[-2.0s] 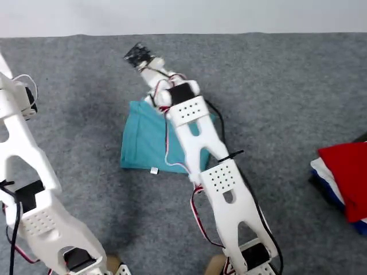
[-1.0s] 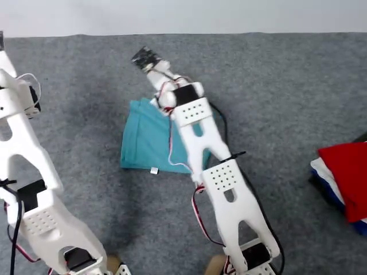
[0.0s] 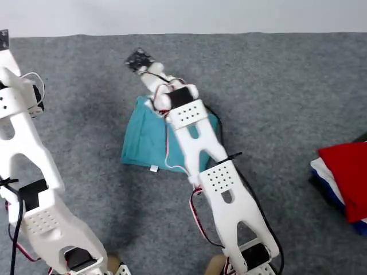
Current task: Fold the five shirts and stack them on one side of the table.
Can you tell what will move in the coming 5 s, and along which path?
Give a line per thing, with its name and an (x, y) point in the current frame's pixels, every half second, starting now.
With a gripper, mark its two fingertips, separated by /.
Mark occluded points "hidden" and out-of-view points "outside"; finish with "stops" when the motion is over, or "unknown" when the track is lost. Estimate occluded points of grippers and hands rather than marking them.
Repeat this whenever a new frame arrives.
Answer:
left gripper: (38, 113)/(30, 116) (38, 113)/(30, 116) (38, 113)/(30, 116) (38, 113)/(30, 116) (38, 114)/(31, 116) (39, 115)/(31, 117) (44, 120)/(37, 122) (71, 129)/(63, 129) (103, 138)/(95, 137) (135, 147)/(127, 145) (127, 136)/(119, 135)
right gripper: (158, 111)/(165, 106) (142, 121)/(148, 115) (149, 111)/(156, 105) (179, 110)/(187, 106) (191, 136)/(200, 134) (187, 157)/(196, 155) (183, 155)/(193, 152) (190, 145)/(199, 143) (199, 135)/(208, 132) (208, 124)/(216, 122) (209, 120)/(217, 119)

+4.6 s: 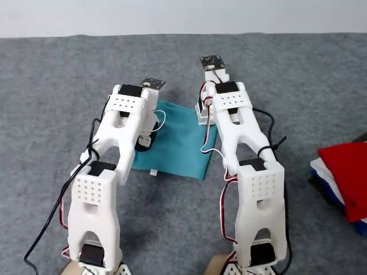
left gripper: (141, 149)/(134, 147) (124, 133)/(116, 132) (107, 117)/(98, 117) (83, 106)/(74, 107) (33, 113)/(24, 116) (17, 117)/(11, 121) (11, 121)/(6, 124) (5, 124)/(1, 128) (4, 125)/(0, 129) (7, 129)/(1, 133) (11, 136)/(3, 140)
right gripper: (210, 122)/(218, 120) (208, 120)/(217, 118) (207, 118)/(215, 116) (199, 117)/(207, 115) (164, 121)/(172, 118) (157, 120)/(165, 117) (157, 118)/(166, 115) (157, 116)/(166, 113) (173, 116)/(183, 114) (189, 133)/(201, 131) (192, 157)/(215, 156)

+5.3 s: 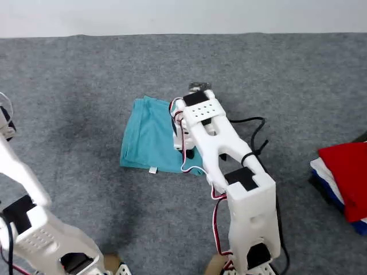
folded teal shirt: (169, 138) (167, 138) (175, 135) (194, 126) (209, 119) (209, 118) (209, 117) (209, 117) (209, 117) (209, 117) (211, 114)
left gripper: (11, 136)/(3, 140) (11, 136)/(3, 140) (12, 137)/(4, 141) (15, 141)/(7, 146) (17, 145)/(9, 149) (18, 147)/(10, 152) (19, 150)/(11, 154) (21, 149)/(12, 153) (26, 147)/(17, 151) (26, 147)/(17, 151) (33, 143)/(24, 146)
right gripper: (190, 158)/(224, 159) (185, 159)/(211, 160) (197, 150)/(210, 149) (222, 129)/(230, 125) (241, 111)/(246, 104) (239, 107)/(252, 99) (236, 102)/(254, 96) (226, 99)/(247, 107) (211, 110)/(233, 119) (218, 115)/(227, 118) (224, 112)/(232, 115)

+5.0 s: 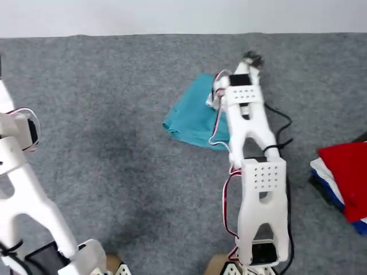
folded teal shirt: (211, 114) (248, 109) (285, 105) (334, 109) (361, 133) (366, 155) (349, 140) (363, 160) (366, 169) stops
left gripper: (33, 143)/(24, 146) (34, 143)/(25, 146) (36, 142)/(27, 145) (36, 142)/(27, 145) (36, 142)/(27, 145) (43, 139)/(34, 142) (46, 136)/(36, 139) stops
right gripper: (224, 112)/(232, 115) (263, 100)/(271, 104) (302, 89)/(309, 94) (354, 92)/(361, 99) outside outside (366, 117)/(366, 124) outside outside outside (363, 155)/(366, 167)

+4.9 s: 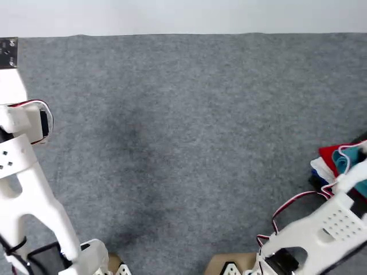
left gripper: (44, 135)/(35, 137) (44, 135)/(35, 137) (44, 135)/(35, 137) (44, 135)/(35, 138) (44, 136)/(35, 138) (44, 136)/(35, 138) (49, 138)/(39, 140) (72, 144)/(62, 145) (97, 152)/(87, 156) (108, 158)/(100, 162) (111, 169)/(103, 172)
right gripper: (362, 155)/(366, 167) (365, 156)/(366, 169) (364, 170)/(366, 182) (361, 188)/(366, 198) outside outside (357, 132)/(365, 139) (329, 147)/(338, 152) (281, 168)/(291, 171) (250, 176)/(260, 178) (240, 186)/(249, 187)

